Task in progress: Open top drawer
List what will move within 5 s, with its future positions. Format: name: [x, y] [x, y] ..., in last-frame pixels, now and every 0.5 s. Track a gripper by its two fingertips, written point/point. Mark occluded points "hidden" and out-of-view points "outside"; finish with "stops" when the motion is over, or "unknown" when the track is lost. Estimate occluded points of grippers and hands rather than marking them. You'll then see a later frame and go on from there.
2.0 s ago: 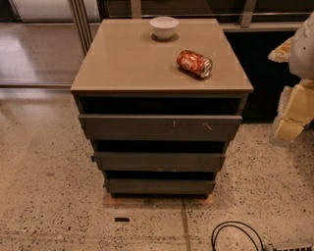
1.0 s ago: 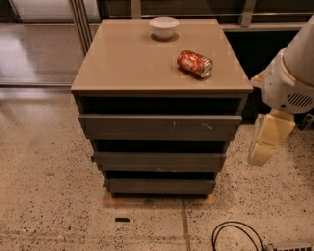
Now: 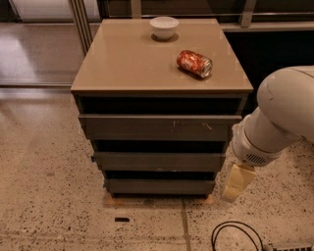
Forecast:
robot gripper: [234, 128]/[227, 200] [230, 126]/[222, 195] [218, 123]/[212, 188] [203, 119]/[199, 180] [188, 116]/[186, 171] [187, 109]/[184, 162] [185, 102]/[183, 153] [185, 107]/[184, 157] stops

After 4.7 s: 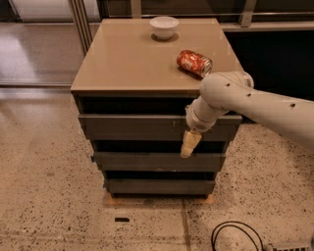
gray top drawer: [160, 121] [160, 121] [160, 121] [160, 122] [160, 124] [160, 125] [160, 127] [160, 129] [160, 129] [160, 131] [160, 132]
robot gripper: [187, 108]/[184, 156] [185, 109]/[183, 156] [184, 111]/[183, 158] [183, 114]/[182, 162] [182, 116]/[181, 165] [181, 117]/[181, 166] [182, 122]/[182, 170] [182, 125]/[183, 174] [182, 125]/[183, 175] [183, 129]/[185, 177] [184, 131]/[186, 180]

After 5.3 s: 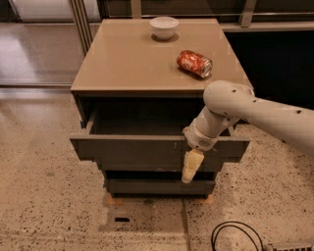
gray top drawer: [160, 133] [160, 136] [160, 137] [160, 138] [160, 140] [160, 140] [160, 140] [160, 141] [160, 146] [159, 149] [159, 150]
robot gripper: [184, 132]/[186, 181] [186, 137]/[189, 187] [186, 139]/[189, 188] [186, 140]/[190, 190] [186, 144]/[191, 193] [189, 143]/[194, 194] [194, 144]/[202, 197] [196, 147]/[205, 201] [202, 156]/[214, 211] [206, 163]/[219, 220] [206, 165]/[220, 225]

